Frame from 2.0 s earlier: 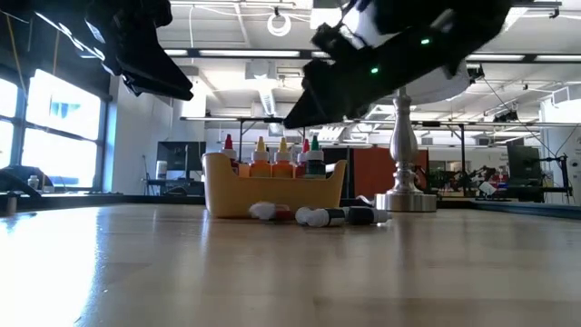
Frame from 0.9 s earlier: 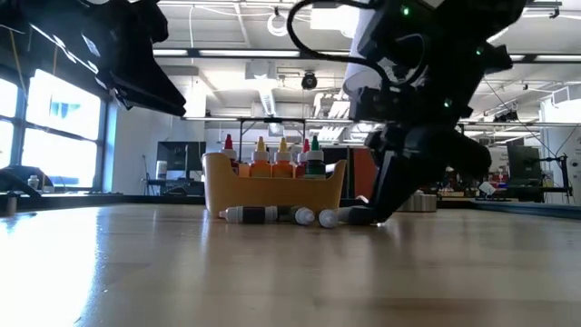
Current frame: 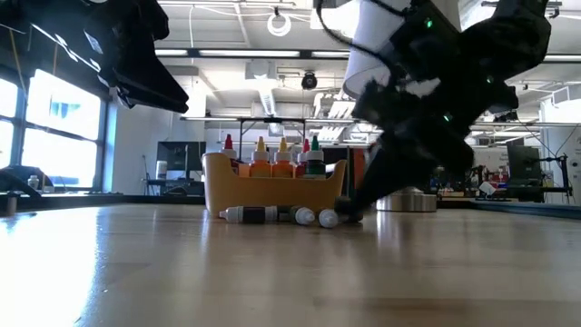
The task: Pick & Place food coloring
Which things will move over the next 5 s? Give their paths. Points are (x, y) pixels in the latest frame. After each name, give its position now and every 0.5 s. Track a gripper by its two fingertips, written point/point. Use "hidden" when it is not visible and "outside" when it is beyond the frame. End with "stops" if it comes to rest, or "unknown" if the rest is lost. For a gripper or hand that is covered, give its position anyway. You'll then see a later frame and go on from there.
small dark food coloring bottle: (352, 205) (289, 133) (289, 153) hidden hidden hidden hidden hidden hidden hidden hidden
small dark food coloring bottle: (348, 214) (349, 214) (349, 214) (350, 214) (354, 214) (359, 213) (360, 213) (358, 212) (359, 212) (353, 211) (345, 212)
robot's right gripper: (351, 214)/(349, 213) (279, 140)/(282, 139) (277, 148)/(277, 147) (351, 210)/(341, 205) (335, 206)/(331, 200) (360, 181)/(364, 181) (354, 186)/(364, 188) (349, 209)/(359, 209) (359, 216)/(367, 215) (360, 213)/(364, 212) (353, 211)/(362, 210)

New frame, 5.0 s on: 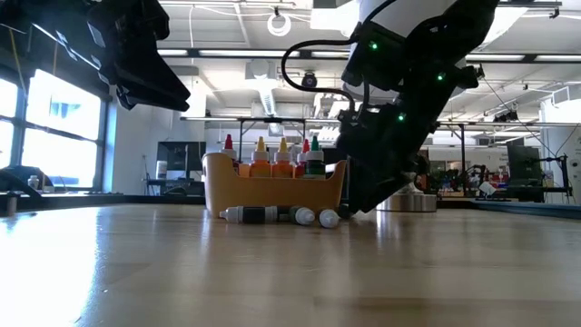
small dark food coloring bottle: (345, 212) (346, 212) (349, 212) (349, 212) (349, 212) (350, 210) (350, 208) (282, 114) (284, 146) hidden hidden
small dark food coloring bottle: (328, 218) (328, 218) (328, 218) (328, 218) (328, 218) (328, 218) (328, 218) (328, 218) (328, 218) (328, 218) (351, 218)
robot's right gripper: (353, 211)/(362, 210) (355, 215)/(361, 212) (360, 201)/(355, 197) (357, 198)/(348, 193) (351, 211)/(340, 206) (363, 219)/(353, 214) (359, 215)/(355, 215) (277, 118)/(280, 116) (284, 152)/(286, 149) (314, 176)/(303, 174) (325, 216)/(313, 212)

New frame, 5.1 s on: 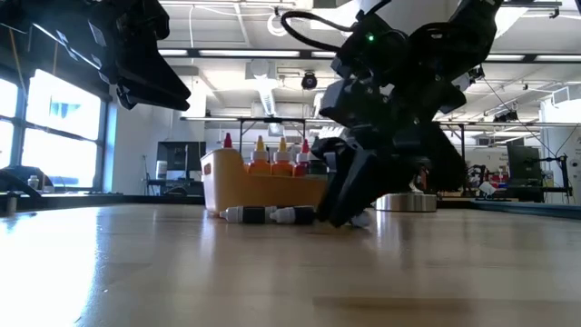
small dark food coloring bottle: (357, 218) (403, 218) (401, 218) (404, 218) (410, 219) (416, 220) (422, 221) (435, 222) (425, 220) (428, 221) (413, 212)
robot's right gripper: (333, 223)/(319, 218) (313, 157)/(312, 160) (391, 192)/(395, 196) (390, 193)/(402, 200) (397, 212)/(411, 218) (397, 227)/(411, 232) (408, 220)/(422, 225) (404, 181)/(411, 188) (409, 187)/(400, 187) (429, 217)/(417, 215) (426, 241)/(418, 238)

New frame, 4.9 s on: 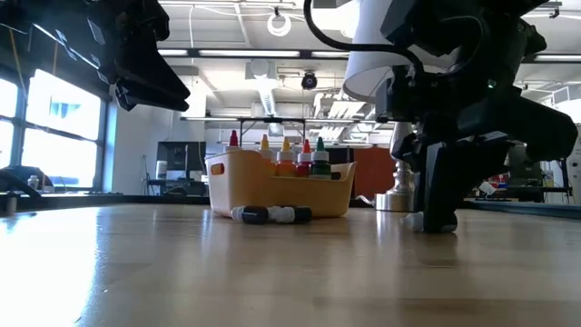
small dark food coloring bottle: (431, 222) (339, 174) (292, 167) hidden hidden hidden hidden hidden hidden hidden hidden
small dark food coloring bottle: (293, 214) (293, 214) (293, 214) (293, 214) (293, 214) (293, 214) (293, 214) (293, 214) (297, 215) (296, 215) (288, 162)
robot's right gripper: (431, 244)/(420, 239) (343, 190)/(341, 190) (286, 156)/(288, 156) (283, 158)/(288, 158) (264, 125)/(266, 129) (264, 125)/(268, 131) (263, 119)/(265, 128) (296, 175)/(295, 174) (298, 222)/(295, 215) (297, 221)/(294, 215) (281, 164)/(282, 162)

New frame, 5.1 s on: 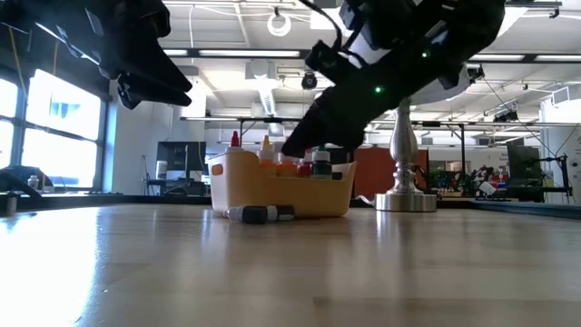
robot's left gripper: (191, 101)/(191, 88) (193, 101)/(194, 88) (194, 99)/(196, 86) (188, 103)/(187, 86) (195, 158)/(197, 148) (212, 203)/(217, 201) (221, 212)/(226, 210) (224, 214)/(228, 210) (226, 212)/(230, 208) (246, 195)/(249, 191) (224, 219)/(227, 214)
robot's right gripper: (283, 152)/(285, 150) (289, 164)/(293, 161) (285, 149)/(280, 150) (297, 171)/(296, 169) (301, 175)/(303, 176) (299, 195)/(303, 194) (276, 201)/(281, 201) (269, 219)/(274, 217) (268, 219)/(271, 216) (263, 212)/(263, 209) (264, 211)/(263, 205)

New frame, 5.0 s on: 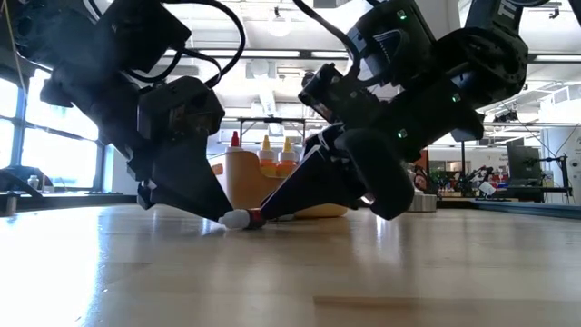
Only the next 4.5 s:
small food coloring bottle with red label: (243, 219) (244, 219) (240, 219) (235, 219) (241, 197) (279, 151) hidden hidden hidden hidden
robot's left gripper: (224, 219)/(227, 214) (224, 219)/(227, 214) (214, 226)/(218, 222) (211, 225)/(215, 222) (214, 223)/(218, 219) (215, 222)/(219, 218) (216, 221)/(220, 217) (223, 213)/(227, 210) stops
robot's right gripper: (264, 211)/(263, 205) (254, 194)/(251, 185) (255, 217)/(249, 210) (250, 224)/(246, 217) (251, 211)/(250, 209) (283, 152)/(286, 150) (289, 170)/(290, 166) (282, 168)/(282, 163) (276, 195)/(279, 188) (275, 219)/(277, 210)

